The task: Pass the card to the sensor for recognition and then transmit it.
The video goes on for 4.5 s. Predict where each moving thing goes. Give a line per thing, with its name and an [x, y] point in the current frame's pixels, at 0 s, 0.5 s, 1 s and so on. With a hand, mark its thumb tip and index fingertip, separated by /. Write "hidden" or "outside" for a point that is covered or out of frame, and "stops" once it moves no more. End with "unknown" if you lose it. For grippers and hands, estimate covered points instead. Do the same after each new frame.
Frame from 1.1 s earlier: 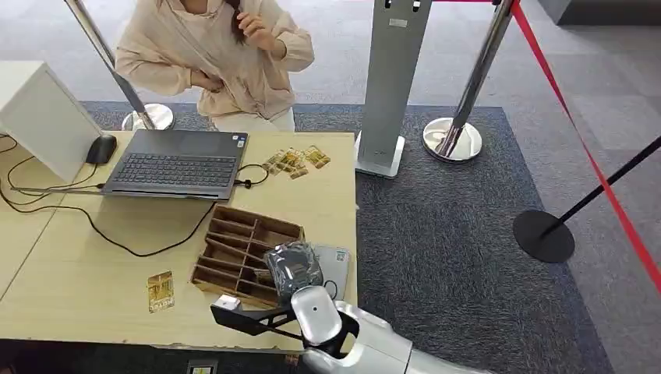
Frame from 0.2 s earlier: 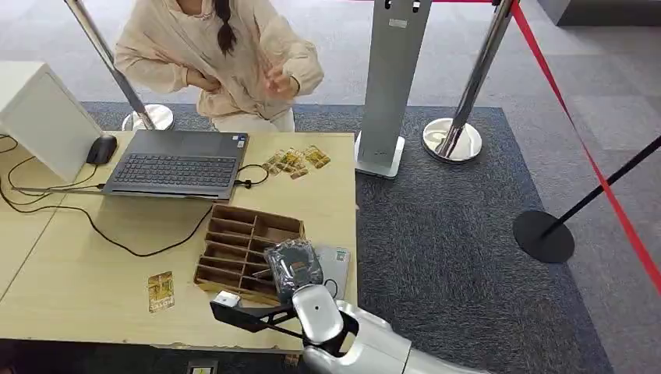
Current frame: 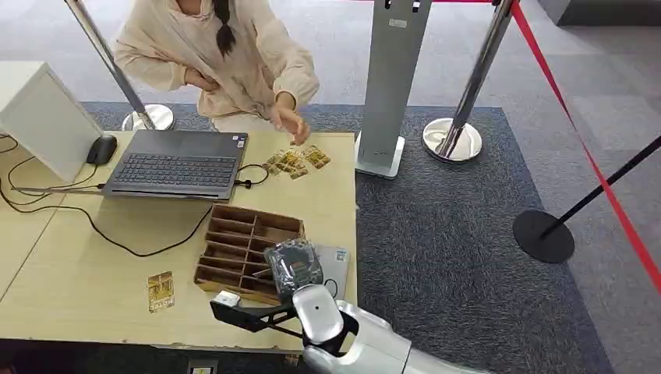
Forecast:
brown compartment box: [249, 254] [256, 245] stops
robot hand: [254, 275]/[268, 258] [262, 259]/[277, 243] [265, 240]/[279, 220] [260, 216]/[274, 194] [255, 183]/[269, 162] [261, 185]/[269, 142] [270, 194]/[270, 125] [301, 227]/[328, 148] [340, 247]/[390, 163] [337, 264]/[383, 181]
human hand on the right: [278, 126]/[293, 143] [282, 152]/[303, 169] [285, 154]/[303, 173] [279, 167]/[292, 178] [272, 152]/[283, 162] [277, 146]/[287, 157] [285, 144]/[292, 156] [298, 157]/[304, 168] [295, 157]/[301, 169] [259, 168]/[265, 180]

